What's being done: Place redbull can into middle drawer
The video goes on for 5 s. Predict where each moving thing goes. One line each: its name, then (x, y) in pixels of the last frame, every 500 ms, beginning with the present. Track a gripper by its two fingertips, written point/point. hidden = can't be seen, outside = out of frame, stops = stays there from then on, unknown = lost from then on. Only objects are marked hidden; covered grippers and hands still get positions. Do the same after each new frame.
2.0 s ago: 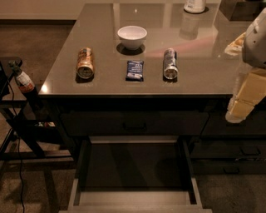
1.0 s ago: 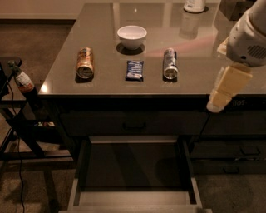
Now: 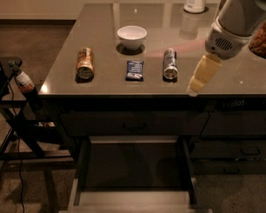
robot gripper with yellow fingers: (192, 93)/(209, 47) (180, 86)/(201, 45) (165, 80)/(190, 43) (164, 78)/(189, 42) (155, 70)/(187, 42) (149, 63)/(187, 43) (148, 63)/(186, 43) (151, 64)/(188, 46) (151, 65)/(187, 49) (152, 67)/(185, 53) (155, 69)/(182, 57)

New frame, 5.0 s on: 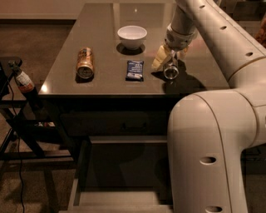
silver and blue Red Bull can: (170, 64) (172, 64) (174, 65) (176, 65) (176, 63) (180, 64) (181, 71) (185, 76) (192, 91) (197, 102) (197, 106)
robot gripper with yellow fingers: (155, 69)/(182, 57) (158, 68)/(179, 57) (161, 67)/(176, 58) (163, 65)/(174, 57) (164, 62)/(174, 55) (167, 65)/(176, 57) (168, 73)/(177, 64) (172, 78)/(180, 68) (177, 92)/(186, 82) (181, 103)/(190, 92) (181, 107)/(190, 96)

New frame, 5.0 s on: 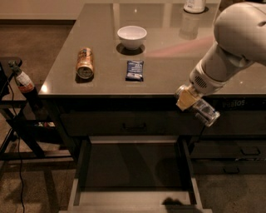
silver and blue Red Bull can: (197, 106) (190, 128) (178, 151) (172, 157) (159, 172) (156, 176) (145, 188) (140, 189) (136, 189) (135, 188) (133, 186)
robot gripper with yellow fingers: (181, 107)/(190, 96) (174, 128)/(183, 117) (163, 150)/(172, 140) (158, 157)/(167, 147) (146, 171)/(156, 163) (143, 175)/(153, 167) (133, 185)/(144, 178) (130, 185)/(141, 179) (126, 184)/(138, 179) (125, 182)/(138, 178) (124, 181)/(137, 177)

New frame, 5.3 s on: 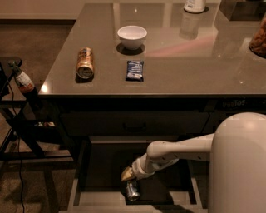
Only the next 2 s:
silver and blue Red Bull can: (132, 186) (131, 187) (131, 187) (130, 188) (126, 190)
robot gripper with yellow fingers: (123, 179)/(136, 176) (123, 180)/(136, 177) (123, 181)/(136, 177) (121, 180)/(138, 177) (112, 177)/(144, 175)

